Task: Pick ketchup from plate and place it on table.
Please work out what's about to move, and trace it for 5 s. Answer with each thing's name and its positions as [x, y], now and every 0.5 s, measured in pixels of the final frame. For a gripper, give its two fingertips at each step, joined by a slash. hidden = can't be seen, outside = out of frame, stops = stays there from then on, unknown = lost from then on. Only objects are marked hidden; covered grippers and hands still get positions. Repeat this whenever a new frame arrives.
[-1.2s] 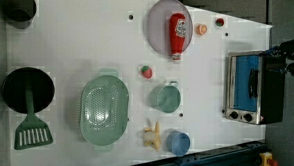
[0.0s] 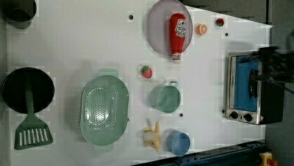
red plush ketchup bottle: [177, 36] [177, 36] [177, 36] [177, 36] [177, 36] [177, 35] [178, 35] [194, 33] [235, 31] [261, 43] [241, 71]
black robot gripper: [239, 61]/[252, 78] [210, 59]/[225, 69] [194, 52]/[210, 58] [182, 44]/[197, 48] [171, 44]/[186, 47] [168, 41]/[182, 44] [170, 37]/[181, 40] [187, 34]/[198, 38] [226, 32]/[238, 38] [252, 42]/[262, 51] [233, 68]/[244, 77]

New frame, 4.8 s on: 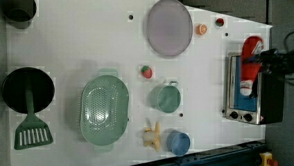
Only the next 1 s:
red plush ketchup bottle: [251, 63] [226, 82] [212, 87]
black robot gripper: [242, 61]/[254, 70] [219, 79]/[230, 86] [204, 85]/[215, 91]

